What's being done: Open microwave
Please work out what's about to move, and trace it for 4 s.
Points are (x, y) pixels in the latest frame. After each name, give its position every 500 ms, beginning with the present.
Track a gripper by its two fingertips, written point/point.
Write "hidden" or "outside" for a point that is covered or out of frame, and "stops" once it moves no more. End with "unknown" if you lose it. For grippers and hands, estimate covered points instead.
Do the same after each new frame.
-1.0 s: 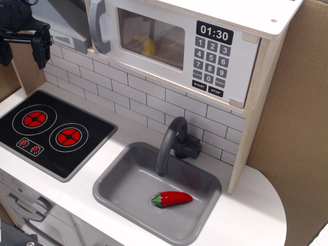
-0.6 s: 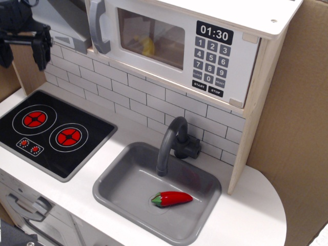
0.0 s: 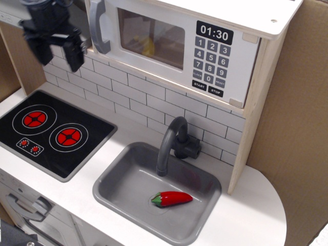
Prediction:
white microwave door: (170, 47) (170, 47) (170, 47) (170, 47) (167, 49) (161, 55) stops
black robot gripper: (45, 64)/(75, 71) (67, 45)/(95, 52) (77, 34)/(103, 42) (88, 33)/(101, 38) (78, 38)/(92, 42) (49, 50)/(70, 55) (49, 43)/(71, 49) (57, 32)/(79, 37) (65, 20)/(86, 25)

